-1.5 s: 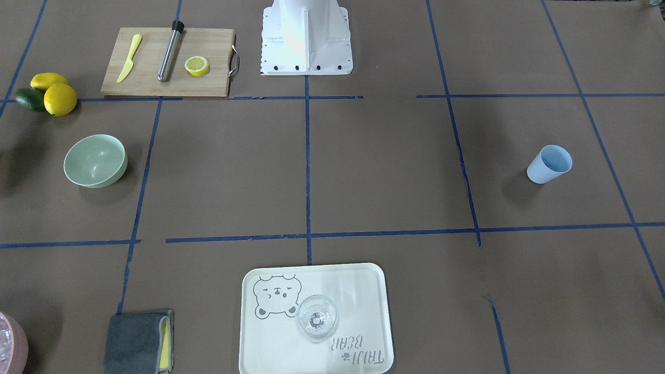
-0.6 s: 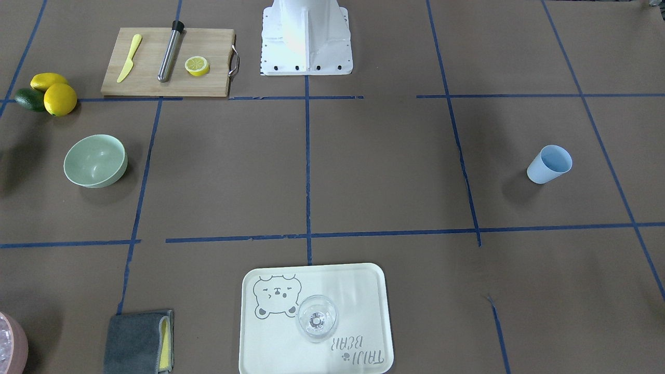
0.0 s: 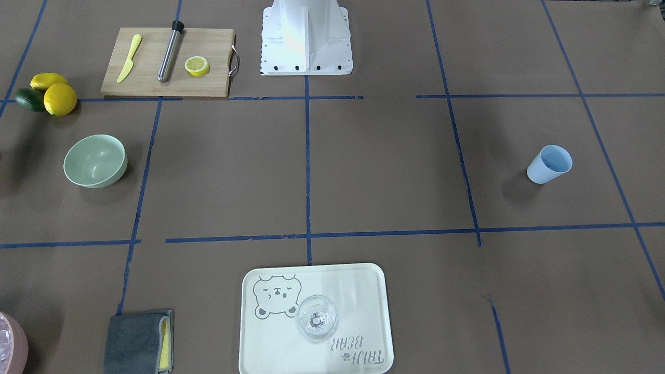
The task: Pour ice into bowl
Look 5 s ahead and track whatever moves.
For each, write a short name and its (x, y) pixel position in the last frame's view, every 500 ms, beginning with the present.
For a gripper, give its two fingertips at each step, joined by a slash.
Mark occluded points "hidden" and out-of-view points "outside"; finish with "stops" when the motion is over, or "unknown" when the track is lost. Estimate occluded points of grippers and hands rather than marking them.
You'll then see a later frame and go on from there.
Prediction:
green bowl: (96, 161) (96, 161) (96, 161) (96, 160) (97, 158) (107, 153) (147, 141) (208, 136) (287, 137) (326, 140) (334, 146)
robot's right gripper: outside (51, 157)/(17, 170) (76, 155)/(43, 164) (84, 158)/(55, 165) (81, 164)/(66, 168) (79, 160)/(77, 161) (110, 145)/(109, 145) (193, 149)/(191, 149) (269, 140)/(267, 141) (306, 145)/(305, 145) (310, 150)/(309, 150)

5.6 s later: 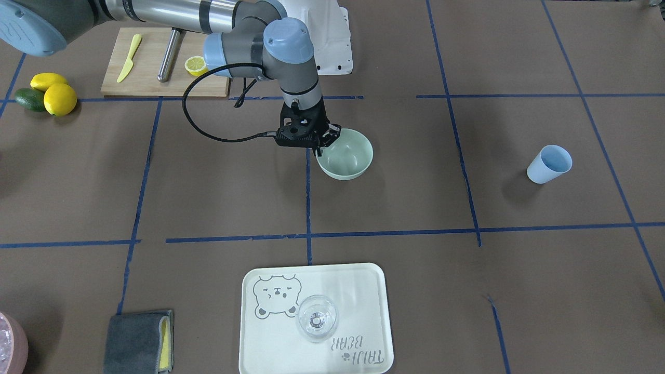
robot's left gripper: outside outside/(664, 167) outside/(641, 163) (649, 161)/(611, 151) (629, 160)/(591, 155) (615, 151)/(578, 146) (591, 148)/(556, 145) (574, 142)/(540, 142) (572, 142)/(538, 143) (560, 146)/(527, 148) (557, 152)/(524, 154)
robot's right gripper: (318, 154)/(317, 154) (322, 154)/(314, 154) (335, 148)/(304, 147) (305, 155)/(268, 153) (285, 161)/(248, 160) (284, 162)/(246, 163) (283, 163)/(245, 164) (283, 162)/(245, 163) (258, 160)/(220, 162) (227, 158)/(188, 164) (194, 154)/(153, 160)

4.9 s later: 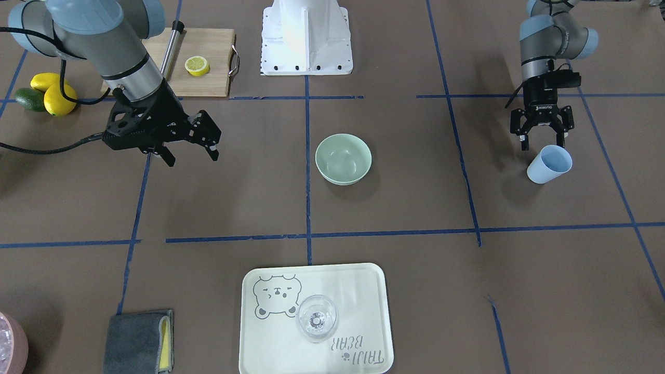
light blue cup: (550, 164) (550, 164) (550, 164) (550, 164) (550, 164) (550, 164) (546, 164) (535, 165) (524, 165) (504, 163) (462, 157)
robot's left gripper: (558, 151)/(525, 154) (555, 156)/(522, 159) (559, 159)/(525, 163) (559, 164)/(527, 168) (559, 166)/(526, 170) (560, 169)/(527, 173) (562, 175)/(529, 180) (558, 181)/(534, 185) (539, 185)/(514, 188) (518, 182)/(491, 182) (475, 177)/(445, 175)

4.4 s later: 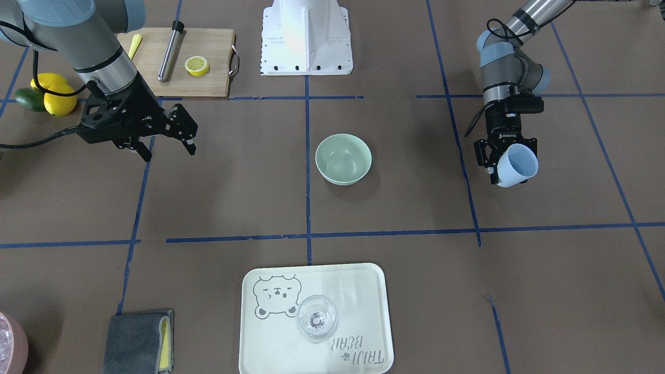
light blue cup: (516, 165) (474, 159) (432, 152) (401, 149) (383, 150) (381, 148) (380, 148) (379, 148) (377, 148) (373, 146) (371, 143)
ice cubes: hidden hidden hidden (402, 151) (384, 153) hidden hidden hidden hidden hidden (341, 166)
robot's left gripper: (523, 184)/(498, 185) (488, 177)/(459, 176) (449, 174)/(420, 172) (409, 169)/(383, 168) (401, 168)/(379, 169) (398, 165)/(380, 169) (395, 164)/(382, 169) (392, 164)/(385, 169) (384, 162)/(384, 167) (381, 159)/(386, 164) (376, 154)/(385, 160)

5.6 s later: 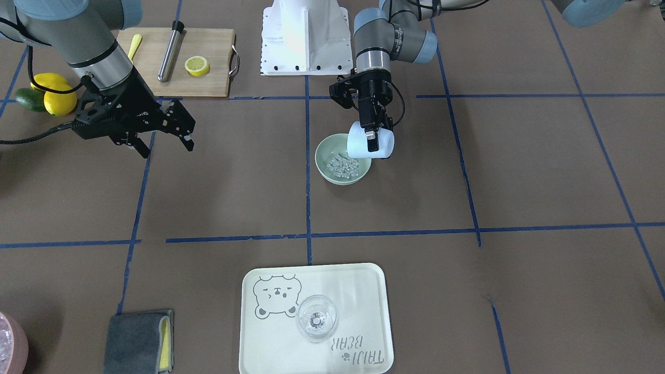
light blue cup: (370, 141) (388, 140) (407, 138) (435, 136) (474, 134) (494, 135) (513, 136) (534, 135) (548, 138) (555, 142) (552, 145)
robot's left gripper: (374, 153)/(385, 159) (381, 148)/(388, 156) (419, 146)/(418, 157) (455, 146)/(452, 157) (496, 144)/(482, 156) (524, 151)/(499, 159) (543, 152)/(513, 155) (548, 155)/(519, 154) (553, 156)/(528, 154) (558, 161)/(534, 159) (549, 164)/(525, 163)
robot's right gripper: (190, 149)/(150, 155) (189, 149)/(148, 156) (188, 149)/(147, 155) (188, 148)/(147, 155) (188, 146)/(147, 154) (188, 145)/(147, 153) (188, 144)/(147, 151) (190, 144)/(149, 151) (188, 145)/(147, 153) (172, 151)/(130, 157) (171, 152)/(129, 158)

